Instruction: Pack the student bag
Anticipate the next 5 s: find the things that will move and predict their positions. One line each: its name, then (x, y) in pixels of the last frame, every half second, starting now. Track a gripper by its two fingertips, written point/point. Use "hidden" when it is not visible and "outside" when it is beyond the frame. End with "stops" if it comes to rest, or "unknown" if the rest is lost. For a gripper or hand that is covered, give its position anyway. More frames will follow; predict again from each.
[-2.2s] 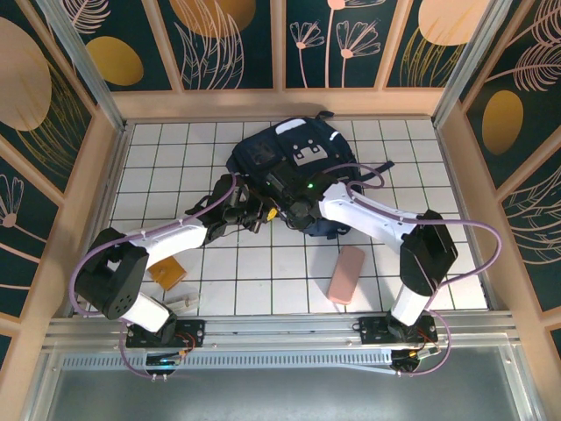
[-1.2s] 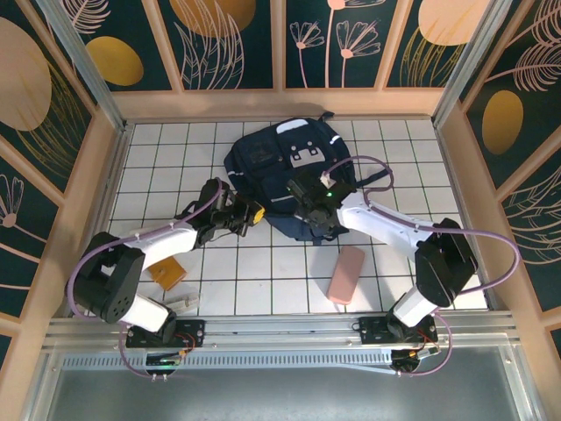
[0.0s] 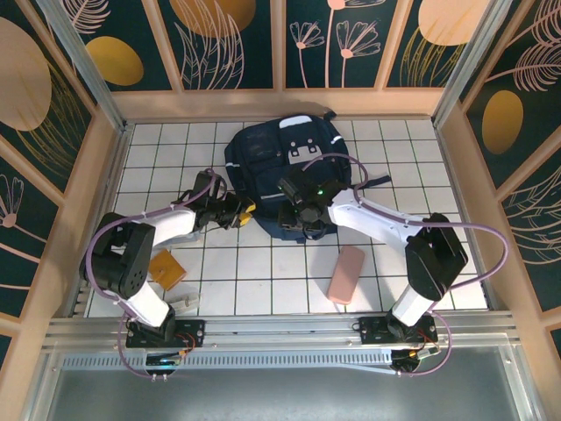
navy blue backpack: (288, 176) (288, 176) (288, 176) (288, 177) (288, 177) (291, 174) (293, 172) (287, 175) (281, 176) (270, 175) (262, 174)
robot's left gripper: (249, 215)/(253, 208) (266, 224)/(273, 214) (270, 226)/(277, 216) (272, 224)/(273, 222) (272, 224)/(272, 224) (266, 221)/(266, 221) (241, 206)/(246, 197) (261, 224)/(276, 198) (258, 220)/(258, 220) (228, 210)/(228, 210) (200, 202)/(204, 197)
robot's right gripper: (285, 223)/(297, 225) (289, 228)/(297, 229) (287, 227)/(292, 228) (285, 229)/(292, 229) (291, 228)/(291, 228) (300, 223)/(300, 223) (316, 218)/(316, 218) (281, 216)/(281, 216) (276, 222)/(276, 222) (299, 216)/(299, 216) (306, 206)/(306, 206)

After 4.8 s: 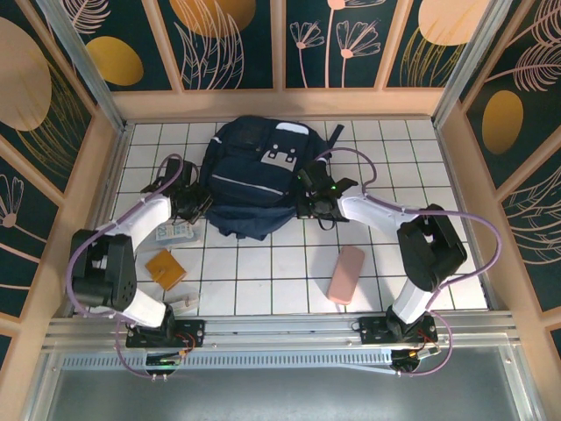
navy blue backpack: (260, 175) (258, 174) (252, 174) (256, 174) (266, 172) (276, 174) (276, 174) (278, 173) (279, 171) (276, 174) (276, 181)
robot's left gripper: (205, 205)/(205, 205) (201, 194)/(213, 183) (221, 222)/(231, 209) (222, 214)/(222, 214) (224, 215)/(226, 212) (249, 167)/(258, 170) (252, 189)/(254, 206) (255, 188)/(254, 205) (257, 188)/(257, 188) (255, 183)/(255, 183) (255, 190)/(255, 191)
robot's right gripper: (307, 210)/(307, 210) (297, 207)/(297, 207) (273, 212)/(273, 212) (283, 209)/(283, 209) (318, 189)/(318, 189) (335, 166)/(347, 162) (338, 153)/(355, 143) (344, 146)/(375, 132) (342, 135)/(365, 129) (323, 175)/(330, 165) (315, 181)/(319, 172)

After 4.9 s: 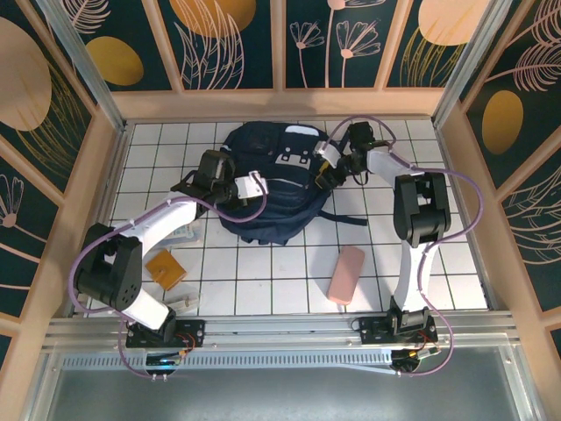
robot's right gripper: (316, 182)/(320, 172) (311, 179)/(314, 172) (318, 170)/(318, 170) (328, 162)/(331, 158) (309, 164)/(317, 159) (310, 175)/(319, 170) (308, 183)/(312, 178) (310, 197)/(311, 190) (312, 189)/(312, 189) (322, 181)/(326, 173) (309, 186)/(316, 180)

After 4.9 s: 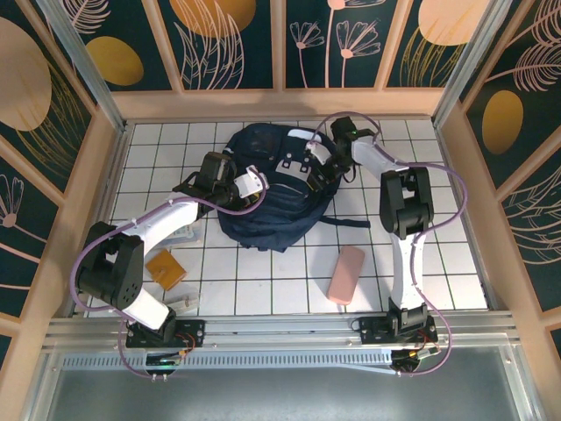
robot's right gripper: (309, 186)/(316, 180) (310, 194)/(315, 189) (310, 201)/(313, 196) (318, 184)/(318, 184) (318, 183)/(318, 183) (310, 190)/(314, 183) (317, 167)/(327, 159) (317, 181)/(324, 177) (317, 183)/(319, 181) (316, 186)/(317, 185) (298, 197)/(298, 197)

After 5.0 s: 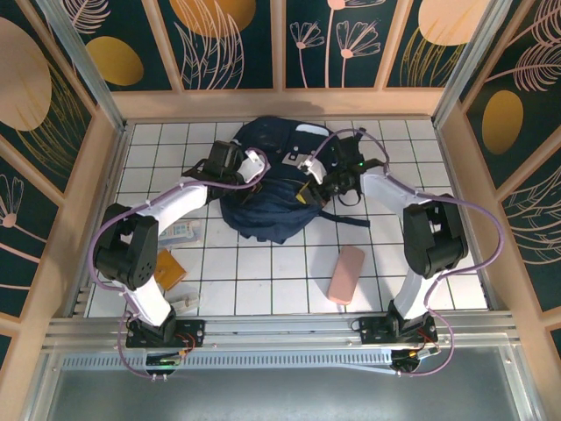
navy blue backpack: (279, 178) (285, 182) (291, 183) (297, 184) stops
robot's left gripper: (259, 185)/(259, 185) (262, 186)/(262, 186) (270, 191)/(270, 191) (274, 187)/(274, 187) (278, 189)/(279, 189) (280, 191)/(280, 192) (264, 181)/(269, 187) (269, 203)/(276, 208) (272, 204)/(280, 206) (275, 207)/(282, 208) (281, 207)/(284, 208)
robot's right gripper: (298, 197)/(298, 196) (303, 192)/(303, 191) (277, 203)/(277, 203) (262, 221)/(261, 210) (302, 201)/(307, 166) (306, 199)/(309, 174) (303, 183)/(303, 180) (299, 184)/(300, 181) (299, 185)/(299, 183) stops

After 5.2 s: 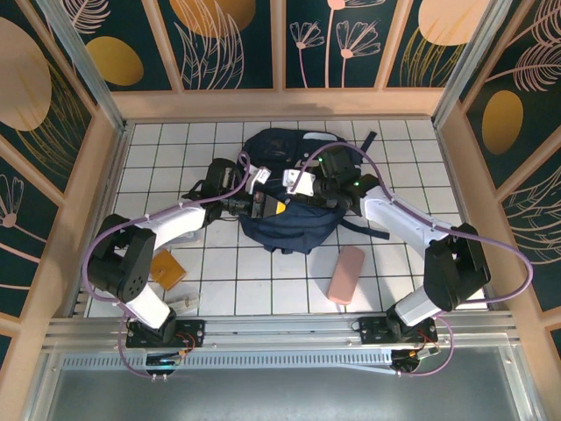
navy blue backpack: (298, 189) (295, 185) (287, 199) (283, 209) (284, 212) (285, 210) (284, 205) (282, 205) (274, 202) (269, 196) (266, 192)
robot's left gripper: (283, 207)/(283, 207) (249, 198)/(250, 198) (227, 188)/(227, 188) (231, 178)/(231, 178) (226, 167)/(237, 170) (218, 175)/(235, 203) (233, 166)/(247, 197) (238, 164)/(250, 191) (249, 173)/(252, 180) (242, 148)/(243, 150) (245, 139)/(247, 141)
robot's right gripper: (297, 188)/(298, 185) (295, 185)/(296, 182) (298, 191)/(298, 188) (289, 199)/(289, 195) (288, 191)/(289, 187) (294, 169)/(295, 166) (289, 173)/(290, 170) (285, 177)/(286, 174) (278, 185)/(279, 172) (317, 192)/(345, 202) (334, 266)/(364, 281)

